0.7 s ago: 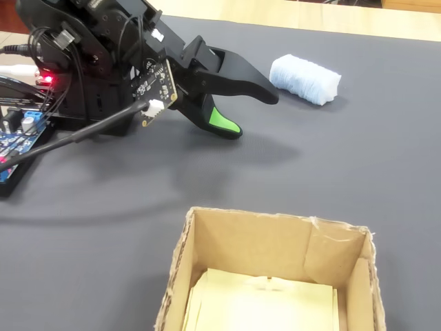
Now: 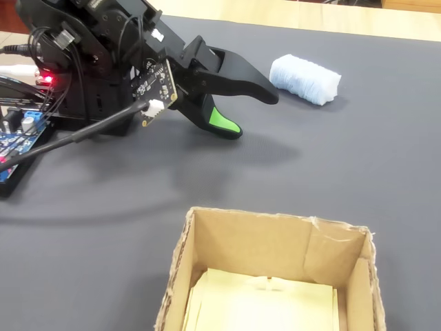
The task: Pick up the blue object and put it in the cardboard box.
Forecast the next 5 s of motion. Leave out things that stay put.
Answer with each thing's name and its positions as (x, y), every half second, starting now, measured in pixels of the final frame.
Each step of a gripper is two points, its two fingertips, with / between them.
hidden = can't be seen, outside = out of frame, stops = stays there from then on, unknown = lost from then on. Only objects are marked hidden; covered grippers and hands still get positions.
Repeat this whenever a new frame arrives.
black gripper with green pads: (276, 99)/(240, 134) (276, 99)/(240, 134) (276, 99)/(240, 134) (276, 99)/(240, 134) (276, 99)/(240, 134) (276, 99)/(240, 134) (277, 99)/(241, 134) (288, 72)/(257, 113) (282, 54)/(253, 98) (292, 53)/(261, 95) (306, 55)/(274, 95)

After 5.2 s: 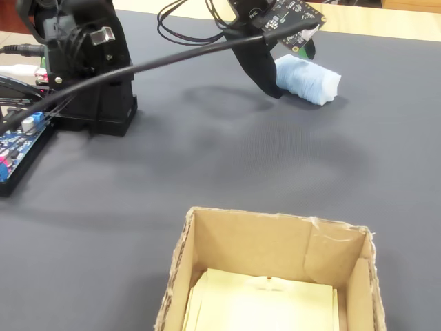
light blue yarn roll: (305, 79) (303, 78) (308, 62) (313, 49) (298, 73) (277, 152) (257, 259) (243, 322) (237, 321) (231, 321) (227, 320)
black gripper with green pads: (311, 56)/(279, 95) (311, 63)/(287, 94) (319, 49)/(297, 78) (328, 30)/(301, 66) (313, 55)/(281, 83) (294, 114)/(266, 132) (281, 181)/(264, 196) (278, 200)/(266, 217) (292, 143)/(273, 174) (306, 87)/(279, 131) (308, 61)/(276, 110)

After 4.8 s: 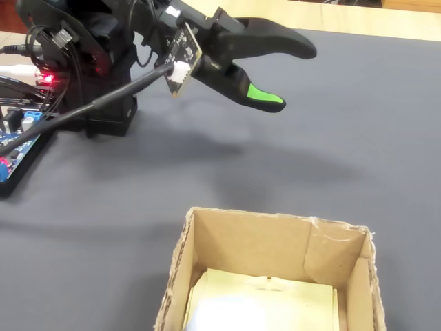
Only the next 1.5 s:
black gripper with green pads: (314, 53)/(283, 105) (300, 72)/(266, 118) (285, 90)/(249, 131) (276, 101)/(239, 139)

